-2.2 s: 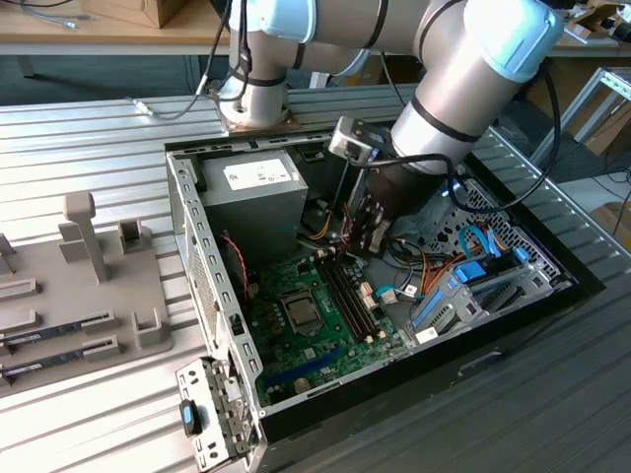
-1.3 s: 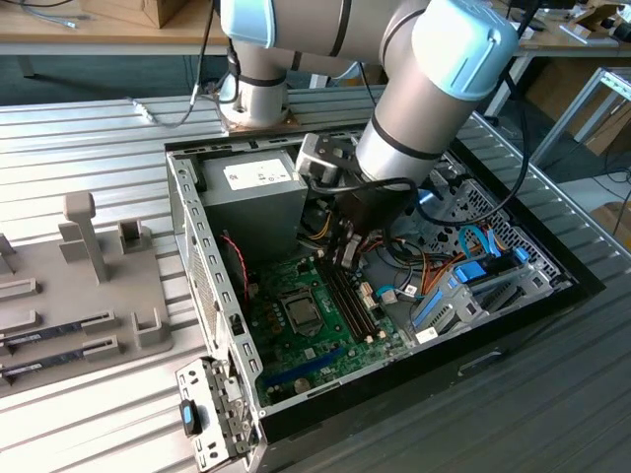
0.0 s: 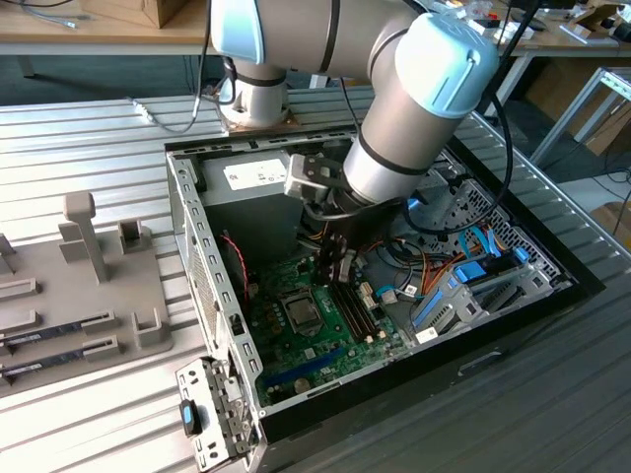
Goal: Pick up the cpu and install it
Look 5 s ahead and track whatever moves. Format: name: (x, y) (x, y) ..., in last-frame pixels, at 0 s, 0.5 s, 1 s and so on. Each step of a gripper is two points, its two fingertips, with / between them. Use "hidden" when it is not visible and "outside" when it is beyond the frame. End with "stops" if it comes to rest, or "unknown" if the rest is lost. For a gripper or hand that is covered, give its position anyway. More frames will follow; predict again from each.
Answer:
gripper: (320, 281)/(320, 281) (320, 286)/(320, 286) (321, 292)/(321, 292) (321, 295)/(321, 295) (321, 298)/(321, 299) (323, 302)/(323, 303) (324, 305)/(324, 306) (325, 308)/(325, 309) (326, 312)/(326, 312) (328, 315)/(328, 315) (329, 319)/(329, 319)

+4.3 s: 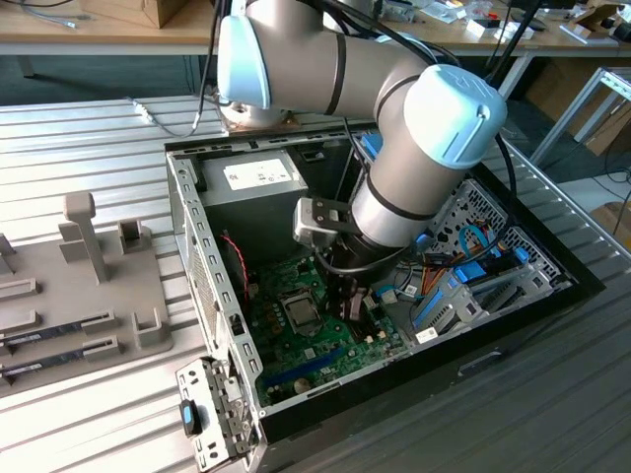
gripper: (327, 313)/(327, 314) (329, 317)/(329, 318) (330, 320)/(330, 320) (332, 321)/(332, 322) (333, 321)/(333, 322) (336, 321)/(336, 321) (338, 320)/(338, 321) (339, 321)/(339, 322) stops

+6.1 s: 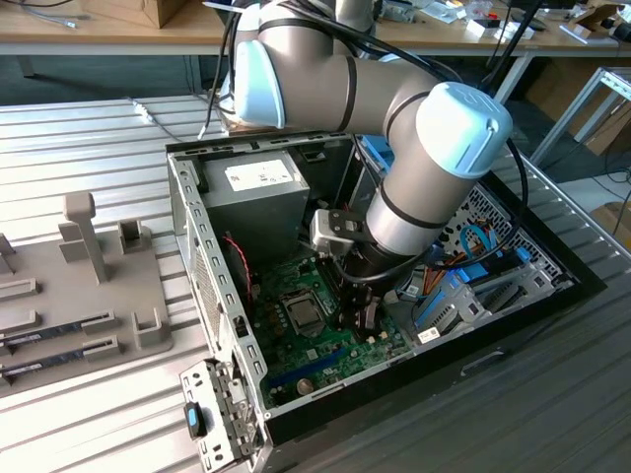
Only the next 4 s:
gripper: (342, 325)/(342, 326) (342, 326)/(342, 326) (343, 323)/(343, 323) (346, 318)/(346, 319) (351, 308)/(351, 309) (354, 298)/(354, 298) (352, 287)/(352, 288) (351, 278)/(351, 279) (353, 274)/(353, 274)

